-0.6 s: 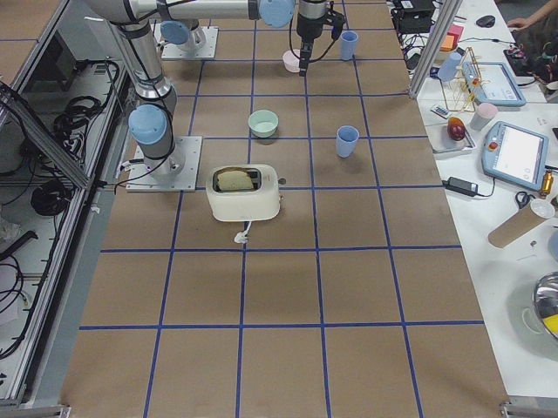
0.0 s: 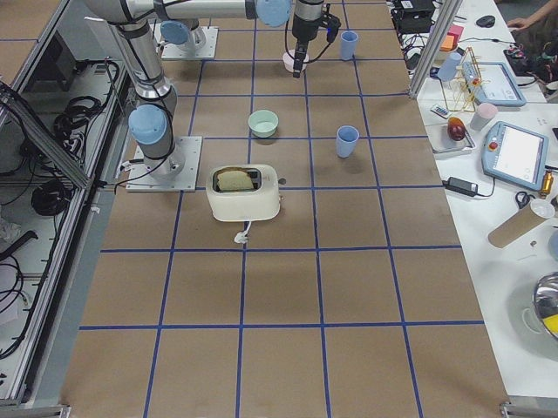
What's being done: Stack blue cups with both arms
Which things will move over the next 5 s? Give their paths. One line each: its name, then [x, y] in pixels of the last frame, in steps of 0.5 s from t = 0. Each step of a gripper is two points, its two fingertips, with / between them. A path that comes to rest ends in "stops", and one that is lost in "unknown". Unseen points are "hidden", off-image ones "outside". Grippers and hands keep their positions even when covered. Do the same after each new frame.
blue cup: [349, 45] [349, 45] [349, 45] [349, 45] [349, 45] [346, 49] [337, 61] [329, 71] [321, 81] stops
left gripper: [296, 77]/[297, 70] [295, 77]/[296, 69] [294, 76]/[296, 68] [293, 75]/[295, 68] [293, 75]/[294, 67] [292, 75]/[294, 67] [296, 78]/[298, 70] [319, 99]/[320, 91] [343, 120]/[342, 111] [350, 135]/[350, 125] [350, 147]/[350, 137]
right gripper: outside outside [343, 23]/[344, 18] [346, 32]/[346, 26] [348, 40]/[349, 34] [348, 49]/[349, 43] [339, 59]/[340, 53] [332, 61]/[333, 54] [325, 62]/[326, 55] outside outside

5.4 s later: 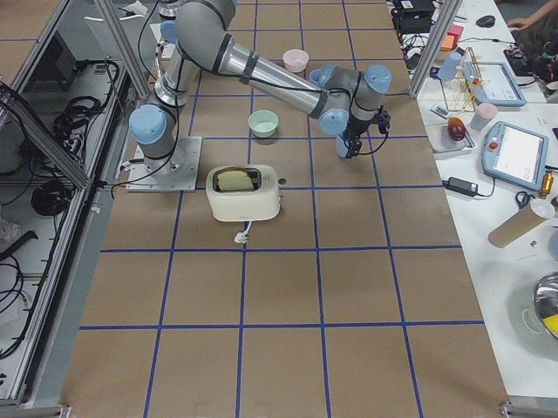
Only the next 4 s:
blue cup: [347, 141] [346, 141] [347, 138] [338, 113] [327, 81] [319, 61] [318, 70] [318, 75] [319, 75]
left gripper: [350, 158]/[350, 147] [346, 156]/[346, 149] [349, 148]/[349, 141] [339, 120]/[340, 114] [325, 87]/[327, 80] [316, 64]/[317, 58] [316, 69]/[318, 63] [321, 71]/[323, 64] [329, 72]/[330, 64]

